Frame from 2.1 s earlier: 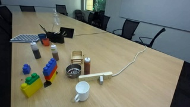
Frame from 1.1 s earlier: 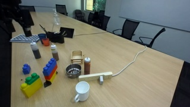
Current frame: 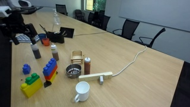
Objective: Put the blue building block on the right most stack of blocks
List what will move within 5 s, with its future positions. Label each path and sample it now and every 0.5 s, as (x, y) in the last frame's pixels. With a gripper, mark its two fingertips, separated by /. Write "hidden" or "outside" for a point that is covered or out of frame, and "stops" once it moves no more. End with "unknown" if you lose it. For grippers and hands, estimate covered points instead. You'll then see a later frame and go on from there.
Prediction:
gripper: (34, 43)/(19, 44) (35, 44)/(20, 45) (34, 45)/(18, 46) (28, 54)/(12, 56) (28, 56)/(11, 57) (26, 61)/(10, 63) (25, 64)/(9, 66) (27, 65)/(10, 67) (29, 67)/(13, 69) (33, 68)/(18, 70) (32, 69)/(25, 71)

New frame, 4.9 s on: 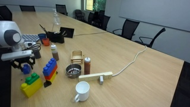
small blue building block: (26, 69) (25, 67) (23, 65) (22, 61) (20, 59) (20, 59) (21, 63) (22, 69) (22, 70) (21, 71) (23, 72)
gripper: (32, 69)/(23, 71) (32, 68)/(27, 70) (26, 65)/(21, 66) (25, 62)/(20, 63) (22, 61)/(17, 61) (22, 61)/(17, 61) (27, 62)/(22, 62) (25, 70)/(20, 70) (24, 71)/(19, 71) (23, 73)/(18, 72) (25, 74)/(20, 73)

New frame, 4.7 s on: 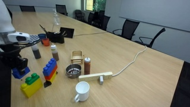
small blue building block: (21, 72) (24, 72) (26, 73) (26, 74) (27, 75) (28, 75) (29, 76) stops
gripper: (23, 74)/(17, 73) (27, 74)/(21, 73) (28, 74)/(23, 73) (28, 76)/(23, 75) (29, 77)/(24, 76) (30, 76)/(26, 75) (31, 78)/(26, 76) (30, 78)/(25, 77) (30, 78)/(25, 77) (31, 84)/(24, 80) (34, 84)/(23, 79)

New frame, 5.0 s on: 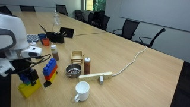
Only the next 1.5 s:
gripper: (34, 84)/(23, 79) (34, 84)/(23, 79) (34, 81)/(23, 77) (34, 73)/(24, 68)

